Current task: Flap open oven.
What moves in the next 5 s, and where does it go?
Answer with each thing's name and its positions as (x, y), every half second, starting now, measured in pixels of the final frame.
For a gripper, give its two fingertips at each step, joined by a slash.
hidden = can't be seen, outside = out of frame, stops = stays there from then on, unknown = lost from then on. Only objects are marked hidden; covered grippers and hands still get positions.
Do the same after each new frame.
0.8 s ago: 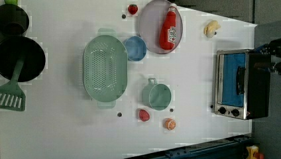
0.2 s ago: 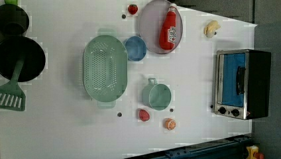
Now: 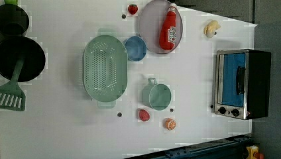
blue oven door with black handle: (233, 80) (233, 80) (233, 80) (233, 80) (233, 80) (233, 80) (233, 80) (232, 80) (223, 79) (217, 79) (212, 79)
robot gripper: outside (274, 97)/(272, 92) outside (271, 86)/(271, 83) (255, 84)/(254, 81) (244, 84)/(243, 81) (241, 85)/(241, 83) (235, 84)/(235, 82) (216, 82)/(216, 80) (207, 82)/(207, 79) (200, 82)/(200, 79)

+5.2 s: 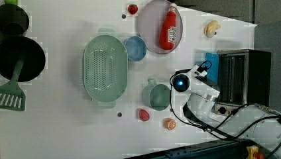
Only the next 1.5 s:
robot gripper: (197, 82)/(197, 79) (199, 73)/(199, 69) (230, 66)/(230, 61) (265, 73)/(264, 67)

